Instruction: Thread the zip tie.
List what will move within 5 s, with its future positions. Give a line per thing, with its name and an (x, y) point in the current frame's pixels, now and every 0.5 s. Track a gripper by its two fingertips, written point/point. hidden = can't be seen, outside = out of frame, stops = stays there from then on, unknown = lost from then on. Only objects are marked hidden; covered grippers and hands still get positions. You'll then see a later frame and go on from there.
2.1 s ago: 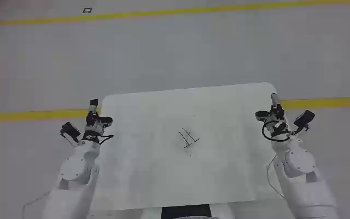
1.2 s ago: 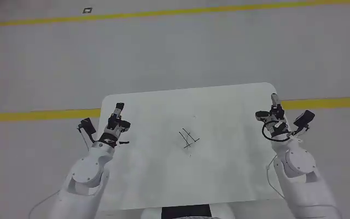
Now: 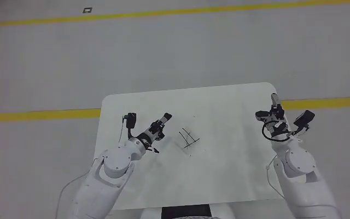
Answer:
robot's left gripper: (159, 132)/(169, 114) (169, 136)/(180, 119) (174, 136)/(188, 121) (177, 138)/(193, 124) (178, 139)/(195, 127) (178, 140)/(196, 128) (177, 138)/(195, 126) (178, 134)/(196, 122) (181, 133)/(197, 124) (178, 134)/(197, 124) (178, 133)/(197, 123)

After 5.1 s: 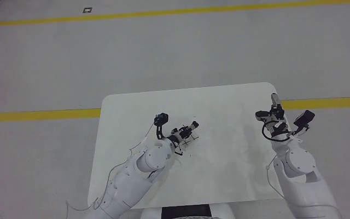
robot's left gripper: (177, 133)/(197, 123) (176, 133)/(197, 125) (175, 132)/(196, 124) (169, 135)/(194, 132) (165, 139)/(192, 136) (172, 141)/(196, 134) (173, 139)/(196, 130) (172, 136)/(196, 128) (176, 133)/(193, 126) (173, 134)/(192, 126) (176, 132)/(191, 126)

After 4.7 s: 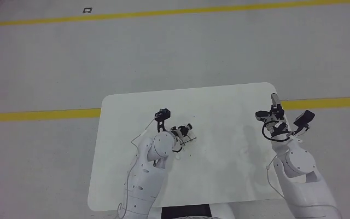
robot's left gripper: (175, 132)/(191, 125) (176, 132)/(190, 127) (179, 131)/(191, 127) (180, 132)/(188, 129) (181, 133)/(188, 130) (181, 132)/(187, 130) (184, 132)/(185, 131) (184, 132)/(184, 132) (183, 134)/(185, 133) (183, 132)/(185, 131) (182, 132)/(188, 130)

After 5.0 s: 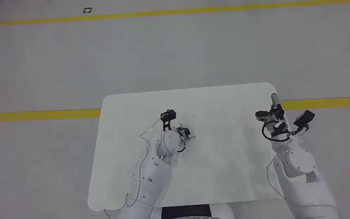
black zip tie: (185, 132) (185, 131) (185, 132) (184, 134) (183, 135) (180, 136) (178, 136) (173, 138) (172, 146) (172, 153) (168, 156)
black zip tie: (187, 140) (187, 140) (186, 140) (182, 142) stops
robot's left gripper: (182, 132)/(188, 130) (185, 131)/(185, 131) (185, 131)/(185, 131) (182, 134)/(182, 134) (184, 133)/(184, 133) (180, 134)/(181, 134) (179, 136)/(180, 136) (174, 138)/(174, 138) (177, 148)/(178, 148) (171, 154)/(171, 154) (170, 155)/(170, 155)

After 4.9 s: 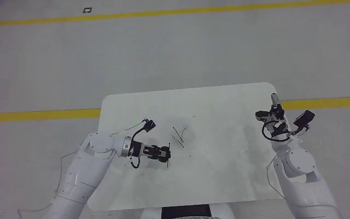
robot's right gripper: (275, 93)/(260, 112) (275, 93)/(260, 112) (275, 93)/(260, 112) (275, 93)/(260, 112) (275, 93)/(260, 112) (258, 94)/(248, 113) (225, 101)/(225, 119) (205, 105)/(207, 123) (194, 112)/(199, 128) (180, 122)/(183, 139) (181, 127)/(182, 145)

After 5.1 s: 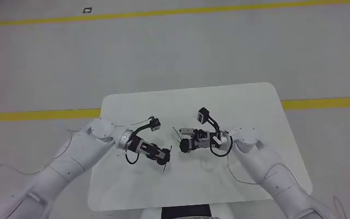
black zip tie: (167, 158) (167, 160) (167, 160) (167, 160) (167, 160) (167, 160) (167, 160) (167, 160) (171, 154) (178, 134) (182, 126)
robot's left gripper: (170, 159)/(170, 159) (170, 160)/(170, 160) (170, 160)/(170, 160) (170, 160)/(170, 160) (170, 160)/(170, 160) (170, 160)/(170, 160) (170, 160)/(170, 160) (170, 160)/(170, 160) (168, 160)/(172, 158) (166, 151)/(170, 146) (167, 149)/(170, 144)
robot's right gripper: (181, 130)/(181, 147) (179, 131)/(178, 149) (173, 140)/(174, 149) (171, 144)/(172, 148) (170, 145)/(171, 149) (170, 146)/(170, 149) (170, 149)/(170, 149) (169, 149)/(170, 149) (173, 144)/(173, 145) (183, 124)/(183, 124) (187, 118)/(187, 119)

